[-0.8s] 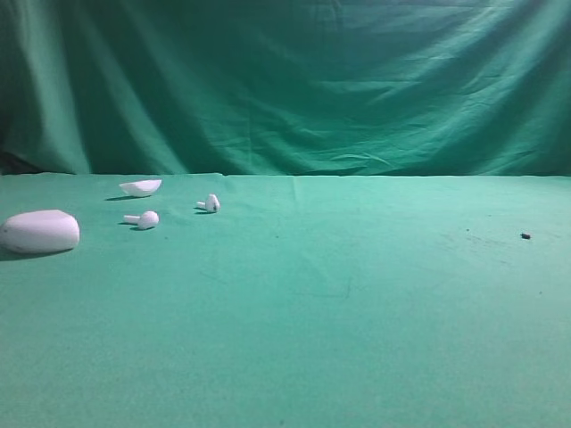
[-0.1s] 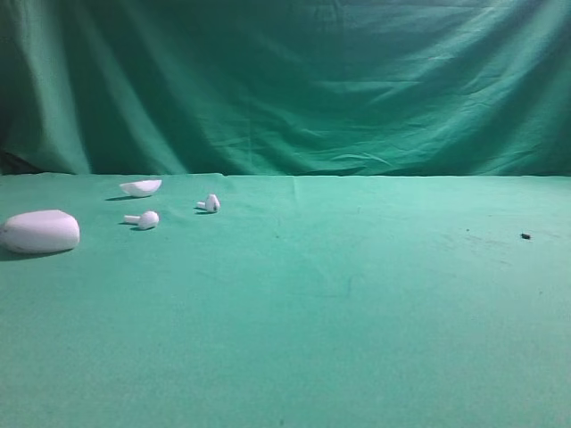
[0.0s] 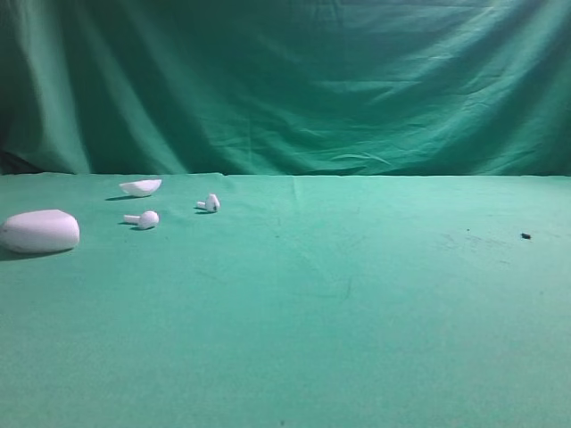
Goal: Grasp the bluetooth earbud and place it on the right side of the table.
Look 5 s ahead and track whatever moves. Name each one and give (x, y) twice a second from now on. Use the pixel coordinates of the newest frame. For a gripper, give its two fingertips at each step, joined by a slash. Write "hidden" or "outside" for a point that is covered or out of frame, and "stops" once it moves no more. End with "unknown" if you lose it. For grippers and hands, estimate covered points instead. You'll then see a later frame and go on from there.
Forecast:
black robot gripper: outside outside outside outside outside (234, 138)/(258, 137) (185, 188)/(235, 181) (183, 211)/(241, 205) (197, 212)/(233, 209) (207, 210)/(224, 209) outside

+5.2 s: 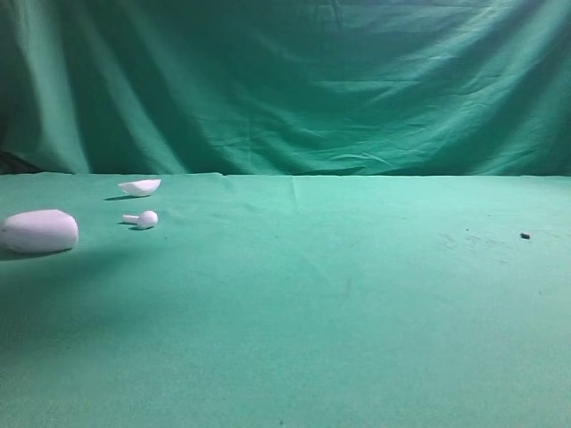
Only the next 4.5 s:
black robot gripper: outside outside outside outside (535, 239)/(543, 236) (538, 153)/(547, 155) outside outside outside outside

